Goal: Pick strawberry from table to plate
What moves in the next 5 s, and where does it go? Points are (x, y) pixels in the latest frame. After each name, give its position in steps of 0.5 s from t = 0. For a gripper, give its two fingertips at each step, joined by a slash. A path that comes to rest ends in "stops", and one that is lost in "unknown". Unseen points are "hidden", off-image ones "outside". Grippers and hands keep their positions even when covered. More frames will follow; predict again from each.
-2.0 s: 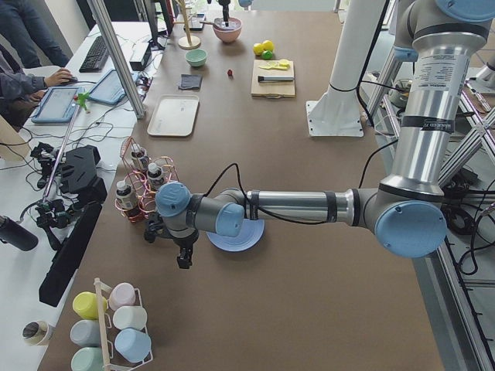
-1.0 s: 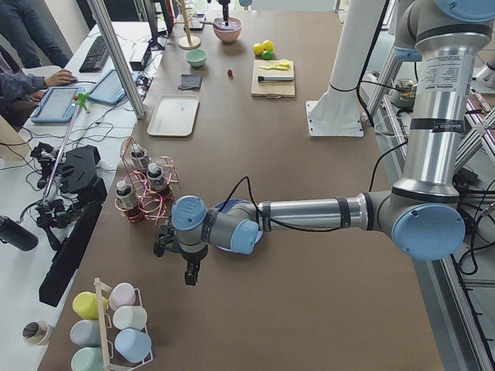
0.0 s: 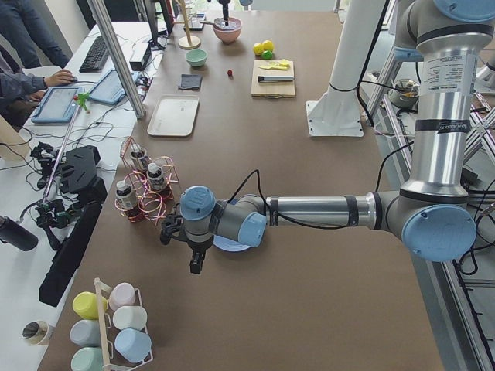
blue plate: (235, 226) (235, 226) (235, 226) (235, 226) (235, 226) (235, 224) (236, 222) (236, 220) (233, 187) (234, 152) (237, 131)
robot's left gripper: (198, 269)/(205, 244) (205, 263)/(212, 238) (213, 257)/(220, 234) (218, 264)/(225, 244) (222, 260)/(228, 243) (224, 258)/(229, 245) (226, 256)/(230, 245) (228, 247)/(229, 246) (226, 211)/(226, 210) (230, 171)/(230, 170) (238, 145)/(238, 144)
robot's right gripper: (227, 28)/(227, 21) (227, 28)/(227, 21) (228, 32)/(227, 25) (228, 33)/(227, 26) (229, 34)/(228, 27) (229, 34)/(228, 27) (229, 34)/(228, 27) (229, 34)/(228, 27) (228, 39)/(227, 33) (228, 48)/(226, 41) (226, 62)/(225, 55)

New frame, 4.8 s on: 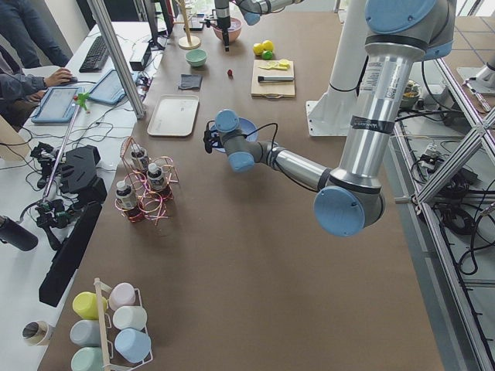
blue plate: (234, 134) (239, 127) (244, 120) (248, 116) (251, 115) stops
robot's left gripper: (234, 156)/(234, 155) (241, 138)/(241, 137) (246, 133)/(246, 133) (250, 134)/(249, 133) (253, 134)/(253, 133) (255, 132)/(254, 132) (255, 131)/(255, 130) (254, 133)/(253, 127) (241, 146)/(240, 132) (229, 165)/(230, 149) (223, 178)/(226, 161)
robot's right gripper: (227, 53)/(226, 46) (226, 68)/(225, 61) (229, 76)/(229, 69) (230, 78)/(229, 72) (230, 78)/(230, 74) (230, 78)/(230, 75) (229, 78)/(228, 75) (224, 80)/(224, 78) (231, 91)/(231, 88) (247, 108)/(247, 105) (255, 116)/(255, 113)

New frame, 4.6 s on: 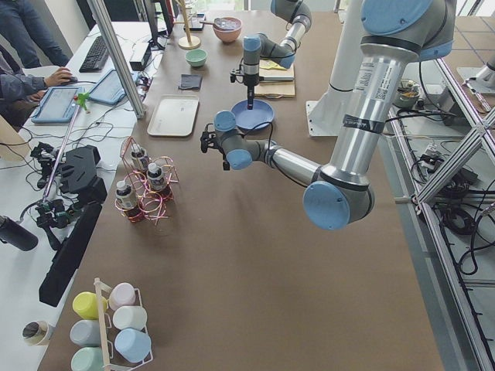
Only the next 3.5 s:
robot's left gripper: (227, 169)/(229, 153) (223, 179)/(226, 161) (220, 181)/(222, 164) (204, 191)/(209, 173) (190, 216)/(198, 195) (189, 244)/(198, 221) (194, 253)/(203, 229) (196, 249)/(204, 225)
robot's right gripper: (250, 111)/(250, 108) (255, 116)/(255, 113) (251, 115)/(251, 109) (233, 92)/(233, 84) (222, 58)/(221, 53) (224, 37)/(222, 31) (230, 27)/(228, 21) (234, 21)/(232, 15)

